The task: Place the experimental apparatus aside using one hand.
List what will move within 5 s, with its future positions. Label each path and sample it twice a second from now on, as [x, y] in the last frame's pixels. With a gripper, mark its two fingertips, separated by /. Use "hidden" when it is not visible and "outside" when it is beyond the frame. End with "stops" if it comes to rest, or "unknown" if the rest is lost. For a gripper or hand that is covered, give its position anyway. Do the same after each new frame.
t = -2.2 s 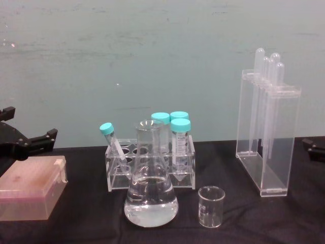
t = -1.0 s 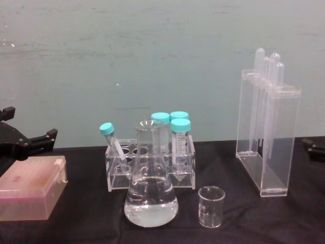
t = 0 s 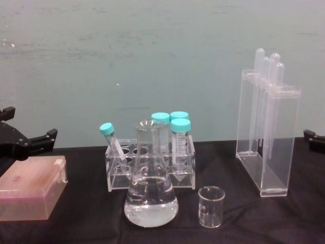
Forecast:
robot's right gripper: [308, 135]/outside [293, 129]/outside [272, 123]/[316, 108] [261, 113]/[306, 100] [264, 97]/[312, 84] [265, 90]/[312, 79] [259, 89]/[305, 80] [258, 91]/[303, 83] [253, 87]/[298, 79] [251, 87]/[295, 80] [250, 88]/[293, 81]

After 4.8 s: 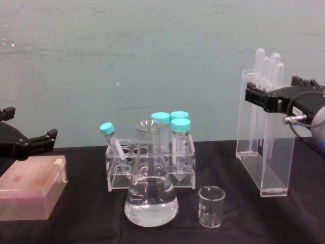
clear acrylic rack with plastic droppers: [267, 130] [267, 129] [266, 129] [266, 129] [265, 129] [262, 129] [261, 129] [262, 127] [269, 124] [282, 119] [296, 115]
robot's right gripper: [250, 88]/[294, 81] [248, 88]/[291, 81] [247, 88]/[289, 81] [247, 88]/[290, 81] [249, 87]/[287, 81] [255, 86]/[281, 82] [255, 86]/[280, 82] [255, 84]/[281, 79] [261, 80]/[287, 76] [273, 76]/[299, 71] [293, 70]/[319, 66]

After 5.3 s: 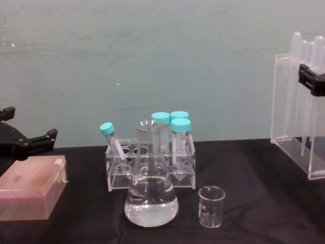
clear acrylic rack with plastic droppers: [304, 112] [312, 109] [318, 106] [321, 107] [323, 111] [323, 113] [322, 114] [322, 115] stops
robot's right gripper: [305, 69]/outside outside outside outside outside outside outside stops

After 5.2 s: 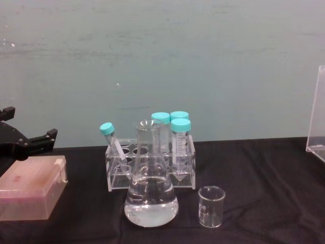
robot's right gripper: outside outside outside outside outside outside outside [290, 48]/outside [249, 85]/[282, 70] [228, 120]/[258, 103] [213, 154]/[238, 132]

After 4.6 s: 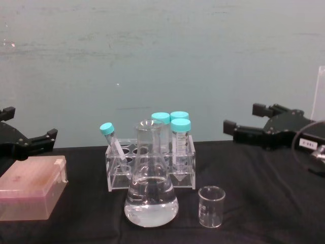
robot's right gripper: [226, 125]/[254, 108] [212, 159]/[235, 135] [203, 179]/[224, 151] [199, 192]/[218, 163] [194, 197]/[212, 167] [193, 204]/[210, 173] [191, 208]/[209, 178] [191, 211]/[208, 181] [191, 212]/[208, 182] [191, 212]/[208, 182] [193, 206]/[204, 186]

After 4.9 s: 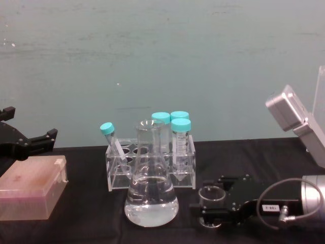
small glass beaker: [211, 206] [213, 203] [215, 198] [235, 164] [250, 144] [262, 135] [274, 132] [286, 136] [298, 139] [302, 140] [303, 141]
robot's right gripper: [192, 208]/[206, 185] [195, 203]/[203, 189] [198, 197]/[207, 183] [218, 159]/[229, 148] [238, 133]/[251, 125] [248, 127]/[263, 119] [261, 127]/[277, 121] [279, 131]/[295, 126] [286, 133]/[303, 128] [288, 134]/[304, 129] [290, 135]/[306, 130]

